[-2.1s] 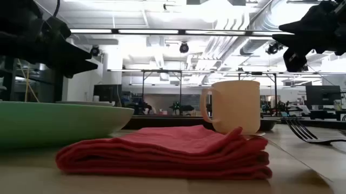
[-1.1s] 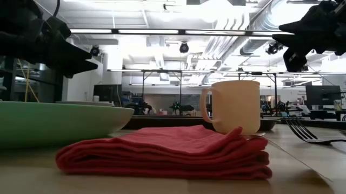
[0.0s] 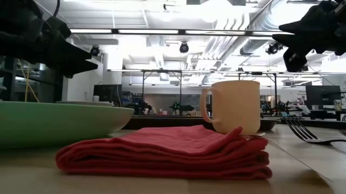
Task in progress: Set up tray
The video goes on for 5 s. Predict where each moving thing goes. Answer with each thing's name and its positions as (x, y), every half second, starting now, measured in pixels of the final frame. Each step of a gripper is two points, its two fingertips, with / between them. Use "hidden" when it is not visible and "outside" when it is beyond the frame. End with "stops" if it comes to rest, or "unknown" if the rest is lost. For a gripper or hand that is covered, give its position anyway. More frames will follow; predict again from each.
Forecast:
robot's left gripper: (98, 67)/(91, 56) (98, 67)/(91, 56) (97, 68)/(91, 55) (97, 68)/(92, 53) (97, 68)/(92, 53) (97, 68)/(92, 53) (97, 68)/(91, 53) (100, 54)/(95, 35) (94, 44)/(90, 25) (76, 67)/(76, 51) (74, 70)/(74, 53)
robot's right gripper: (279, 29)/(275, 35) (279, 29)/(275, 35) (278, 29)/(274, 35) (272, 34)/(270, 40) (269, 37)/(267, 42) (269, 37)/(267, 42) (268, 39)/(266, 44) (268, 39)/(266, 44) (268, 36)/(267, 41) (266, 22)/(265, 27) (244, 24)/(244, 29)

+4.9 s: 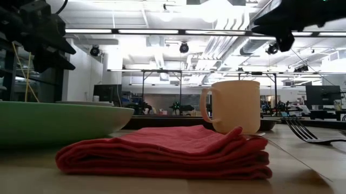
robot's left gripper: (74, 70)/(74, 53) (74, 70)/(75, 53) (73, 71)/(76, 53) (74, 71)/(77, 54) (74, 72)/(79, 55) (84, 72)/(91, 52) (90, 81)/(98, 62) stops
robot's right gripper: (250, 25)/(249, 30) (233, 34)/(233, 39) (237, 64)/(238, 67) (237, 68)/(238, 71) (237, 67)/(239, 72) (243, 70)/(245, 74) (255, 73)/(256, 77) (248, 75)/(251, 79) (249, 70)/(252, 75) (248, 66)/(253, 78) (243, 65)/(251, 78)

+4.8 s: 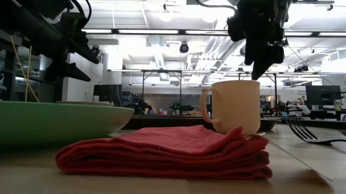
peach plastic mug: (234, 107) (234, 107) (234, 107) (234, 106) (231, 102) (199, 58) (182, 38) (176, 54) (172, 67) (166, 66) (160, 66)
robot's left gripper: (90, 81)/(98, 62) (90, 81)/(98, 63) (90, 81)/(98, 63) (89, 82)/(98, 65) (89, 82)/(98, 65) (92, 79)/(101, 61) (114, 49)/(117, 26) (126, 41)/(129, 20) (140, 41)/(147, 25) (152, 43)/(161, 31) (148, 49)/(159, 38)
robot's right gripper: (246, 65)/(252, 78) (248, 83)/(258, 94) (243, 94)/(253, 101) (242, 97)/(245, 99) (239, 97)/(239, 97) (212, 64)/(212, 64) (193, 37)/(193, 37) (187, 62)/(187, 62) (185, 66)/(185, 66) (180, 63)/(180, 63) (178, 61)/(178, 61)

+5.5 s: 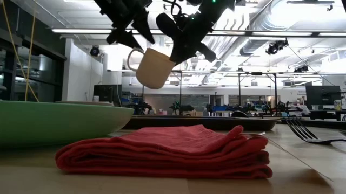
peach plastic mug: (153, 68) (152, 66) (150, 65) (146, 64) (142, 64) (141, 66) (142, 73) (144, 76) stops
robot's left gripper: (142, 53)/(154, 44) (142, 56)/(153, 48) (142, 55)/(153, 49) (140, 57)/(145, 54) (143, 45)/(146, 43) (138, 45)/(142, 44) (132, 58)/(136, 56) (133, 62)/(138, 60) (141, 61)/(146, 58) (142, 60)/(147, 57) (142, 65)/(147, 62)
robot's right gripper: (169, 65)/(169, 65) (166, 62)/(166, 62) (168, 62)/(168, 62) (163, 68)/(163, 68) (159, 64)/(159, 64) (157, 64)/(157, 64) (158, 74)/(158, 74) (161, 76)/(161, 76) stops

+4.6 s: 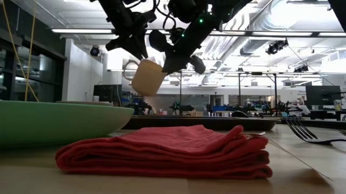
peach plastic mug: (147, 77) (145, 79) (144, 80) (145, 80) (146, 80) (147, 80) (149, 80) (150, 78) (147, 72) (140, 70) (141, 70)
robot's left gripper: (143, 61)/(148, 58) (142, 65)/(147, 62) (143, 64)/(145, 63) (143, 64)/(146, 63) (144, 64)/(146, 62) (145, 63)/(147, 62) (145, 63)/(147, 62) (145, 63)/(147, 62) (128, 44)/(130, 43) (124, 49)/(125, 48) (123, 47)/(124, 46)
robot's right gripper: (161, 73)/(161, 73) (161, 75)/(161, 75) (158, 75)/(158, 75) (158, 75)/(158, 75) (158, 74)/(158, 74) (160, 72)/(160, 72) (161, 71)/(161, 71) (162, 69)/(162, 69) (161, 68)/(161, 68) (155, 68)/(155, 68) (155, 68)/(155, 68)

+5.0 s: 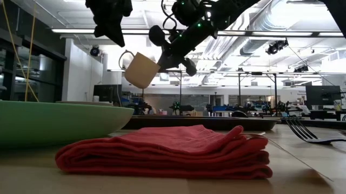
robot's left gripper: (123, 47)/(124, 46) (124, 49)/(125, 48) (121, 54)/(122, 54) (123, 53)/(123, 53) (125, 52)/(126, 51) (119, 55)/(120, 54) (116, 56)/(117, 55) (124, 57)/(126, 56) (128, 61)/(129, 61) (128, 61)/(129, 61) (124, 62)/(124, 62)

